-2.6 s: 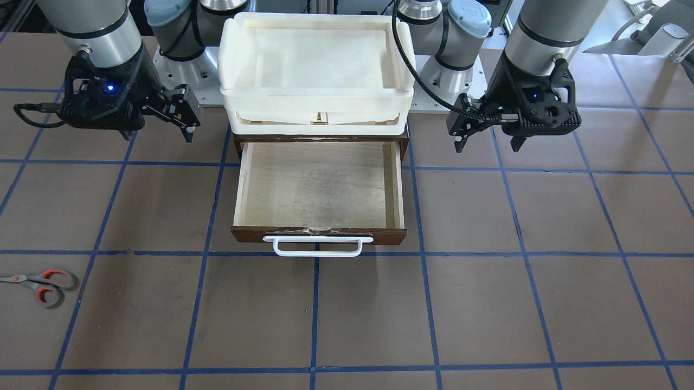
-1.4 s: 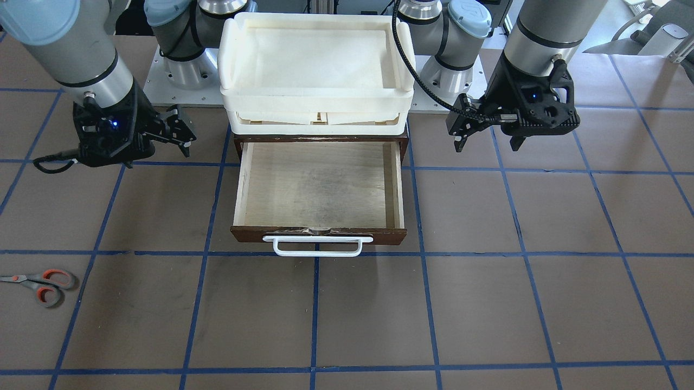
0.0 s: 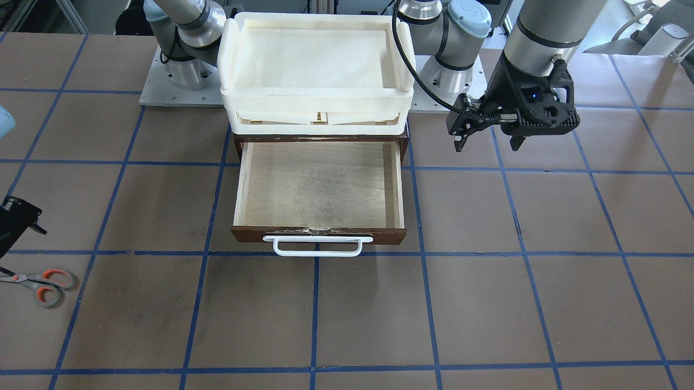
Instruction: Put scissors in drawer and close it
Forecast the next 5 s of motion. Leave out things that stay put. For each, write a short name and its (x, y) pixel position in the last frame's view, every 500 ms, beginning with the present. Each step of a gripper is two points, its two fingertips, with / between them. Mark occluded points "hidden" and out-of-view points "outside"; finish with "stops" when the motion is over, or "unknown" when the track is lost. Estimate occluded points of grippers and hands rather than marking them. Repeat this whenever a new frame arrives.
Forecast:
orange and grey scissors: (31, 284) (31, 284) (31, 284) (31, 284) (31, 281) (26, 265) (41, 245) (118, 213) (184, 199) (244, 198) (304, 196)
left gripper: (11, 274)/(44, 233) (15, 283)/(41, 247) (19, 291)/(38, 261) (21, 296)/(34, 272) (19, 286)/(26, 274) (16, 270)/(23, 257) (30, 251)/(37, 238) (96, 223)/(106, 209) (163, 211)/(172, 197) (231, 211)/(236, 197) (298, 211)/(300, 197)

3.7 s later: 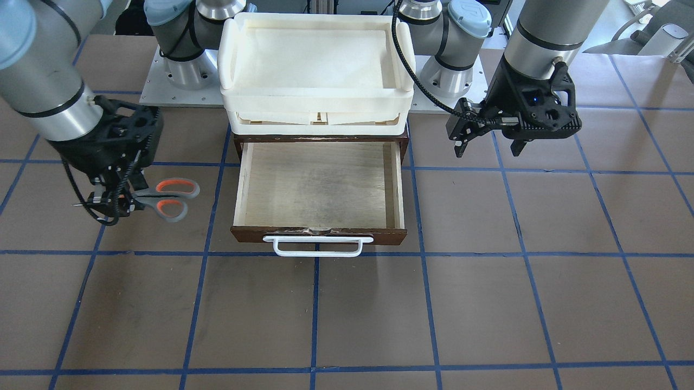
orange and grey scissors: (149, 200) (208, 199) (268, 197) (328, 195) (329, 193) (329, 195) stops
left gripper: (123, 211)/(133, 197) (190, 211)/(197, 197) (258, 211)/(261, 197) (325, 211)/(325, 197) (325, 209)/(326, 195) (324, 207)/(325, 193) (323, 206)/(325, 192) (291, 198)/(299, 186) (214, 180)/(238, 173) (168, 155)/(202, 145) (158, 128)/(196, 117)
right gripper: (459, 157)/(516, 155) (458, 156)/(515, 154) (457, 156)/(515, 153) (457, 155)/(514, 153) (457, 155)/(514, 153) (457, 155)/(514, 153) (457, 155)/(514, 153) (458, 158)/(516, 155) (463, 164)/(520, 162) (468, 174)/(526, 171) (452, 198)/(511, 194)

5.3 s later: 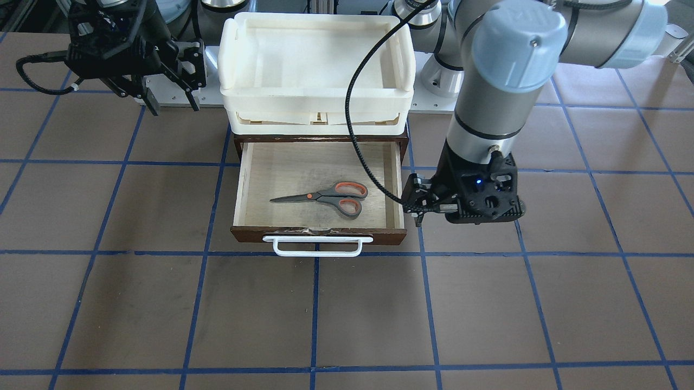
orange and grey scissors: (329, 199) (329, 199) (329, 199) (329, 199) (329, 199) (329, 199) (329, 195) (329, 192) (329, 190) (329, 188) (329, 184)
wooden drawer with white handle: (319, 195) (319, 195) (319, 195) (319, 195) (319, 195) (319, 195) (320, 192) (321, 189) (321, 187) (321, 185) (321, 181)
left gripper: (155, 115)/(196, 110) (154, 111)/(195, 108) (153, 108)/(194, 106) (152, 104)/(193, 104) (151, 105)/(192, 105) (149, 106)/(192, 105) (146, 110)/(189, 109) (143, 113)/(187, 112) (127, 115)/(184, 115) (119, 117)/(180, 118) (126, 119)/(174, 121)
right gripper: (419, 225)/(478, 221) (387, 240)/(447, 237) (356, 255)/(416, 253) (325, 270)/(384, 270) (323, 266)/(382, 266) (321, 262)/(381, 262) (321, 255)/(381, 255) (321, 251)/(382, 251) (320, 250)/(382, 250) (320, 247)/(381, 247) (319, 242)/(381, 242)

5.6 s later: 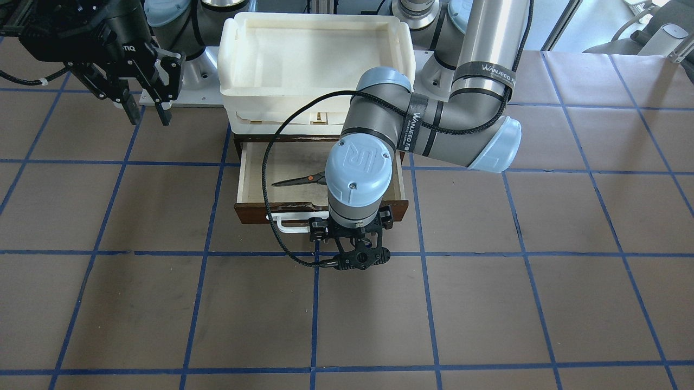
orange and grey scissors: (329, 180) (329, 175) (329, 170) (330, 165) (330, 163) (330, 162) (330, 159) (330, 154) (330, 148) hidden hidden
wooden drawer with white handle: (321, 177) (321, 172) (322, 168) (322, 164) (322, 163) (322, 161) (322, 159) (322, 155) (322, 149) (322, 145) (321, 141)
left gripper: (136, 122)/(167, 124) (128, 120)/(173, 122) (120, 118)/(178, 120) (115, 118)/(183, 120) (117, 120)/(185, 122) (120, 123)/(187, 124) stops
right gripper: (319, 235)/(380, 235) (319, 231)/(380, 231) (320, 226)/(380, 226) (320, 223)/(379, 223) (319, 221)/(379, 221) (318, 219)/(378, 219) (318, 217)/(377, 217) (318, 211)/(377, 211) (317, 203)/(375, 203) (318, 196)/(375, 196) (319, 190)/(375, 190)

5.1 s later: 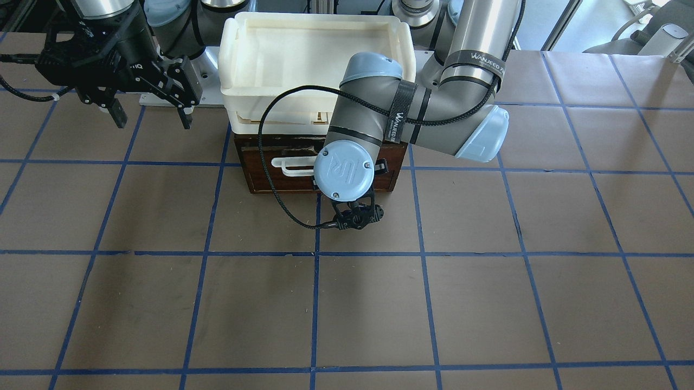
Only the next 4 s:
right gripper: (319, 190)/(375, 190) (319, 186)/(375, 186) (324, 195)/(382, 195) (331, 210)/(392, 210) (349, 222)/(412, 221) (418, 221)/(484, 217) (455, 209)/(520, 206) (461, 187)/(523, 186) (467, 166)/(526, 167)

